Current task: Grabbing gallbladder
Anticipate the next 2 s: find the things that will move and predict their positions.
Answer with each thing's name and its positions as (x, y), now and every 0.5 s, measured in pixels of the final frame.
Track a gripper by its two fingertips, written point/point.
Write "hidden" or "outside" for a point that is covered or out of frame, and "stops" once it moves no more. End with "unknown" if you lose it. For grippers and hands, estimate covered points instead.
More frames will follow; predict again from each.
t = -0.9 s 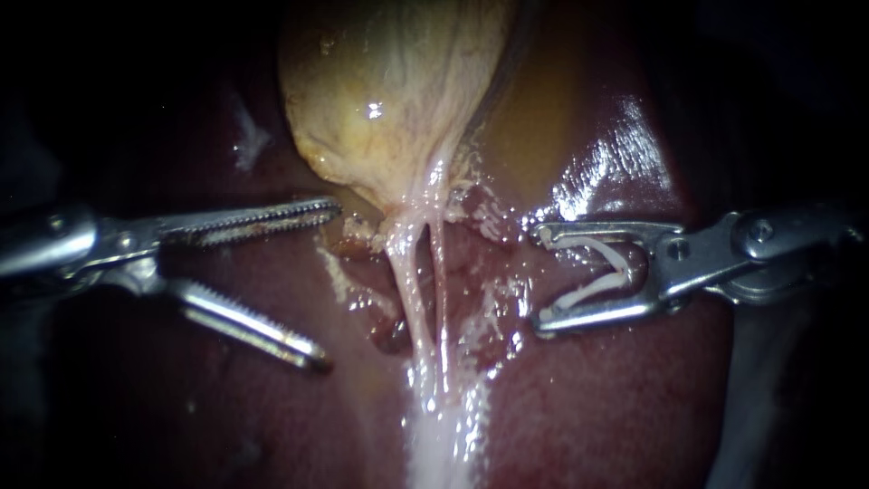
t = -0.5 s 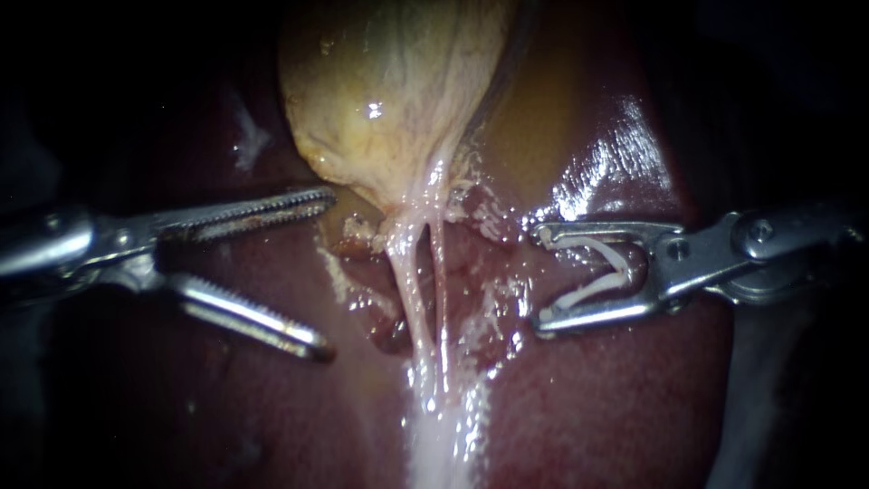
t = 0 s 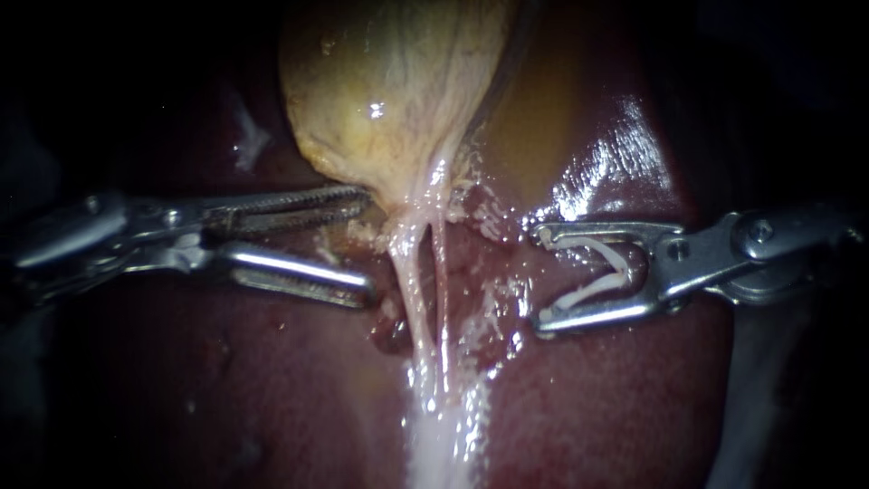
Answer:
left gripper (forceps): (369, 200)/(376, 292) (395, 201)/(407, 264) (409, 198)/(411, 208) (384, 228)/(387, 240) (350, 216)/(353, 227)

